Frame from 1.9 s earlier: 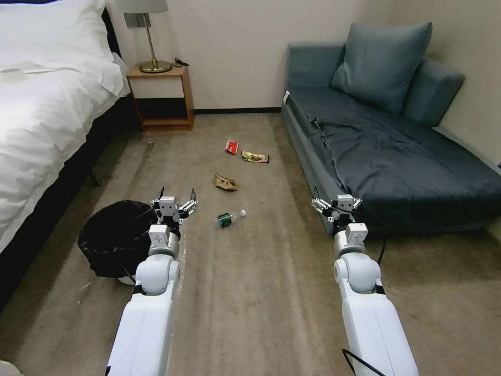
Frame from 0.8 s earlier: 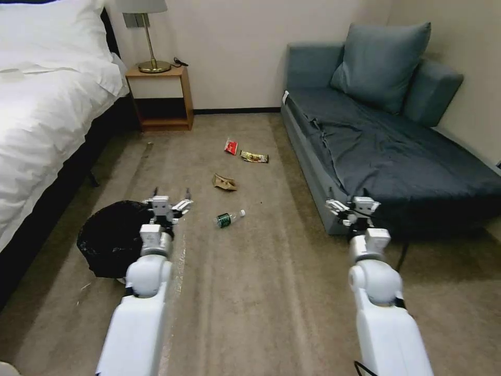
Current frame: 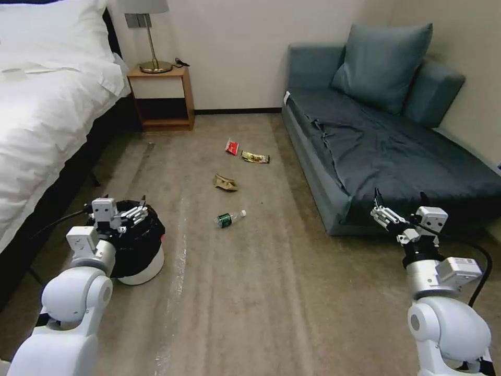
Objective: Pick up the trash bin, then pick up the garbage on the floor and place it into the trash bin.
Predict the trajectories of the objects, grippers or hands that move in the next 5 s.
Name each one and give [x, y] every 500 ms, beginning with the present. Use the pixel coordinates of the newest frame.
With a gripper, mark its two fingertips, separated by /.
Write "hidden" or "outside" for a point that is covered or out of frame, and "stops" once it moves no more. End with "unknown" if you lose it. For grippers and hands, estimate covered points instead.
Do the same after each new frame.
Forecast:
trash bin with black liner: [121, 242] [121, 242] [121, 242] [122, 242] [124, 242] [127, 242] [124, 248] [117, 229] [110, 225] [111, 224] [114, 223]
robot's left gripper: [103, 203]/[141, 201] [74, 232]/[110, 221] [65, 254]/[96, 234] [86, 259]/[110, 237] [94, 260]/[109, 245] [98, 258]/[100, 257] [87, 255]/[88, 255] [76, 228]/[77, 227] [63, 225]/[64, 224] [68, 223]/[69, 223] [72, 223]/[73, 222]
robot's right gripper: [420, 195]/[376, 191] [410, 198]/[367, 198] [404, 200]/[362, 200] [402, 204]/[359, 204] [395, 205]/[353, 206] [395, 203]/[353, 205] [401, 202]/[358, 203] [393, 206]/[353, 203] [385, 209]/[346, 209] [383, 212]/[344, 212] [382, 214]/[343, 215]

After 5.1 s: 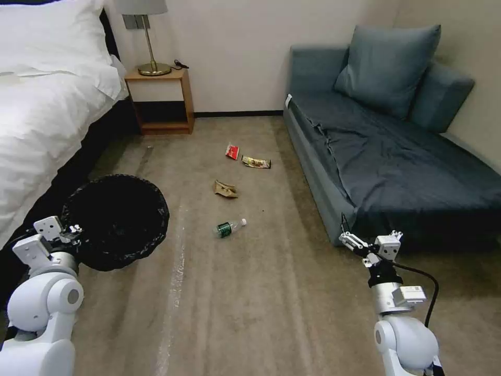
trash bin with black liner: [115, 222] [116, 221] [117, 220] [116, 221] [112, 218] [110, 217] [113, 219] [120, 222] [128, 224] stops
plastic bottle with green label: [229, 228] [229, 237] [229, 250] [228, 265] [226, 287] [224, 311] [222, 333] [221, 346] [219, 359] stops
crumpled brown paper bag: [225, 190] [225, 197] [225, 205] [224, 216] [222, 229] [221, 245] [219, 259] [218, 268] [216, 276] stops
yellow snack wrapper: [256, 162] [257, 167] [258, 174] [258, 181] [259, 192] [260, 202] [260, 212] [260, 218] [260, 223] stops
robot's left gripper: [72, 223]/[73, 223] [73, 222]/[74, 222] [74, 221]/[75, 220] [72, 222]/[72, 222] [68, 219]/[69, 219] [68, 219]/[69, 218] [67, 220]/[68, 219] [74, 221]/[75, 221] [87, 227]/[88, 226] [83, 227]/[84, 226] [83, 227]/[84, 226]
robot's right gripper: [382, 214]/[343, 216] [380, 215]/[341, 217] [384, 215]/[345, 217] [380, 217]/[342, 219] [374, 216]/[336, 219] [373, 216]/[335, 219] [371, 217]/[333, 220] [331, 206]/[300, 221] [265, 243]/[258, 274] [224, 292]/[227, 326] [202, 317]/[206, 352]

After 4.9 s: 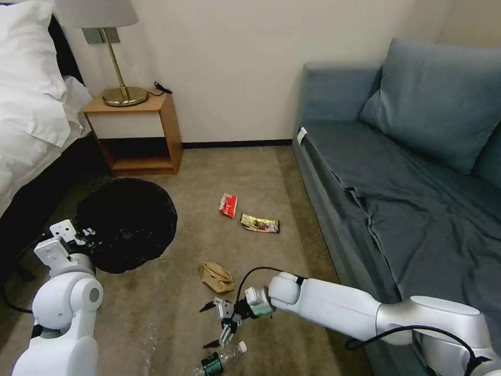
plastic bottle with green label: [219, 361] [219, 361] [219, 361] [219, 361] [219, 361] [215, 340] [215, 267] [199, 188] [147, 177] [118, 203] [131, 223]
robot's left gripper: [83, 227]/[84, 227] [83, 228]/[83, 228] [82, 226]/[83, 226] [82, 229]/[83, 229] [79, 229]/[80, 229] [80, 228]/[81, 228] [81, 224]/[82, 223] [85, 226]/[86, 225] [91, 225]/[92, 224] stops
robot's right gripper: [202, 313]/[206, 349] [202, 333]/[208, 369] [209, 340]/[216, 375] [213, 344]/outside [216, 353]/[220, 374] [216, 353]/[218, 362] [211, 263]/[209, 270] [212, 182]/[207, 187] [137, 172]/[130, 179] [128, 211]/[122, 218] [129, 200]/[113, 224]

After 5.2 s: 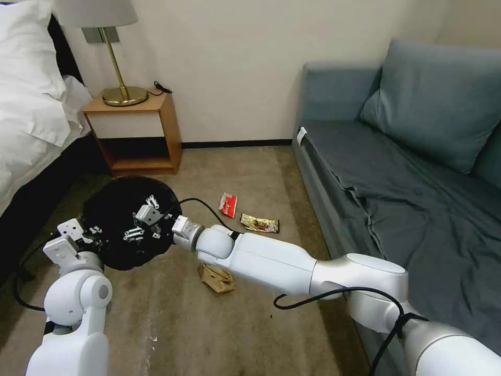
crumpled brown paper bag: [216, 277] [216, 277] [216, 277] [216, 277] [216, 277] [215, 277] [215, 277] [214, 272] [211, 259] [199, 204] [186, 138]
robot's right gripper: [134, 197]/[114, 226] [183, 137]/[159, 159] [228, 184]/[210, 202] [216, 237]/[201, 257] [221, 254]/[207, 275] [225, 266]/[212, 289] [227, 277]/[218, 293] [223, 280]/[221, 285] [221, 267]/[221, 267] [231, 176]/[231, 176] [191, 152]/[191, 152]

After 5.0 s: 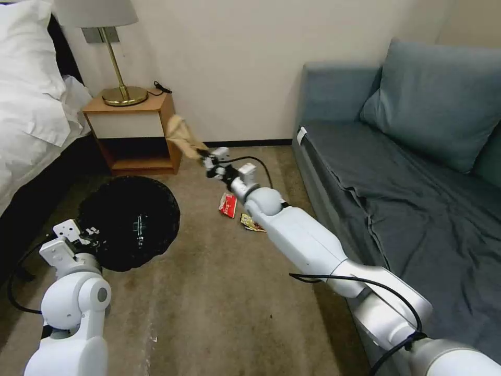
trash bin with black liner: [130, 223] [130, 224] [130, 225] [130, 224] [130, 224] [131, 223] [136, 219] [142, 222] [142, 224] stops
plastic bottle with green label: [139, 231] [139, 232] [139, 233] [139, 231] [139, 230] [142, 228] [153, 223] [158, 225] stops
crumpled brown paper bag: [186, 138] [121, 170] [133, 201] [139, 220] [144, 239] [145, 238] [152, 236] [156, 239] [157, 242] stops
yellow snack wrapper: [260, 224] [260, 224] [260, 224] [260, 224] [260, 224] [260, 224] [260, 224] [260, 224] [260, 225] [260, 231] [261, 246]
robot's left gripper: [87, 226]/[88, 226] [88, 227]/[89, 227] [87, 227]/[88, 227] [87, 227]/[88, 226] [87, 227]/[88, 226] [90, 225]/[91, 225] [98, 219]/[98, 219] [104, 219]/[105, 219] [104, 224]/[104, 224] stops
robot's right gripper: [191, 152]/[191, 152] [142, 187]/[142, 187] [154, 211]/[150, 216] [160, 194]/[143, 212] [163, 198]/[138, 225] [201, 133]/[171, 150] [319, 161]/[289, 160] [348, 196]/[316, 195] [344, 202]/[312, 203] [340, 206]/[309, 209] [336, 209]/[306, 211]

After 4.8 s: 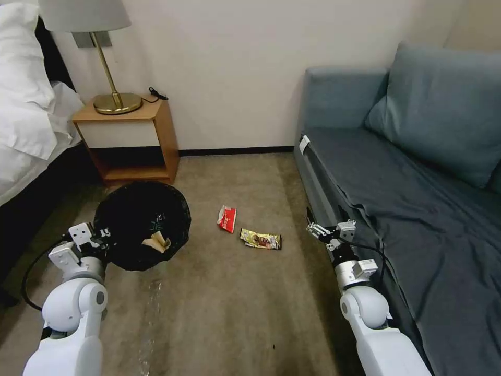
yellow snack wrapper: [261, 240] [261, 257] [263, 274] [264, 294] [265, 303] [265, 305] [265, 305] [265, 305] [265, 305] [263, 304] [261, 303]
robot's left gripper: [105, 225]/[105, 225] [104, 227]/[105, 226] [103, 227]/[104, 227] [103, 228]/[103, 227] [105, 229]/[106, 229] [109, 229]/[110, 229] [108, 232]/[109, 232] stops
robot's right gripper: [338, 208]/[307, 210] [333, 210]/[303, 213] [329, 213]/[300, 218] [316, 214]/[287, 221] [288, 217]/[264, 233] [265, 240]/[255, 265] [262, 274]/[260, 303] [258, 288]/[256, 317] [262, 294]/[259, 322] [266, 299]/[261, 323] [264, 304]/[262, 314]

